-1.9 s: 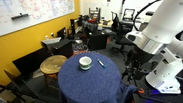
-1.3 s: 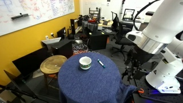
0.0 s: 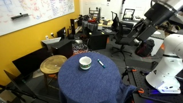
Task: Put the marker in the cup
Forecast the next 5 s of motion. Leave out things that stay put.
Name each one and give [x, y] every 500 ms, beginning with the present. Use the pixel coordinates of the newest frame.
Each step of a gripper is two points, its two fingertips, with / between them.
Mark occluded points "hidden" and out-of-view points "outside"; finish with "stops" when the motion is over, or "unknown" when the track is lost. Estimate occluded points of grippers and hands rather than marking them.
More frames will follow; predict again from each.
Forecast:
gripper: [128, 37]/[130, 45] [130, 22]/[129, 23] [130, 17]/[128, 14] [129, 14]/[126, 9] [125, 19]/[120, 15] [122, 28]/[116, 25] [121, 34]/[114, 33] [118, 37]/[112, 36] [116, 40]/[110, 39] [115, 44]/[109, 44] [114, 50]/[108, 50]

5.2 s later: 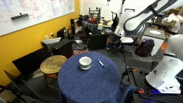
gripper: [114, 51]/[108, 51] [114, 51]/[108, 51] [114, 53]/[108, 54] [112, 55]/[106, 57] [109, 57]/[103, 59] [108, 59]/[102, 61] [107, 58]/[100, 60] [105, 59]/[98, 61] [104, 60]/[99, 62] stops

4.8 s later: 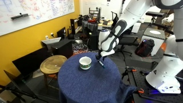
green and white marker: [101, 64] [101, 64] [102, 64] [102, 64] [102, 62] [102, 59] [101, 57] [99, 56] [97, 55] [95, 54] [94, 53]
gripper: [103, 60]/[99, 62] [103, 60]/[98, 62] [101, 61]/[100, 62] [101, 61]/[99, 62] [101, 59]/[99, 60] [101, 56]/[99, 57] [99, 54]/[98, 54] [97, 52]/[96, 53] [96, 51]/[94, 52] [94, 50]/[93, 51] [92, 49]/[91, 50]

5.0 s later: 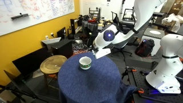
green and white marker: [94, 53] [92, 53] [89, 54] [87, 54] [86, 55] [84, 60] stops
gripper: [92, 49]/[91, 50] [90, 49]/[89, 49] [88, 49]/[87, 50] [86, 50]/[85, 51] [85, 50]/[84, 51] [85, 51]/[82, 52] [87, 50]/[81, 53] [88, 50]/[81, 53] [87, 48]/[80, 52] [87, 44]/[79, 47] [87, 42]/[79, 44]

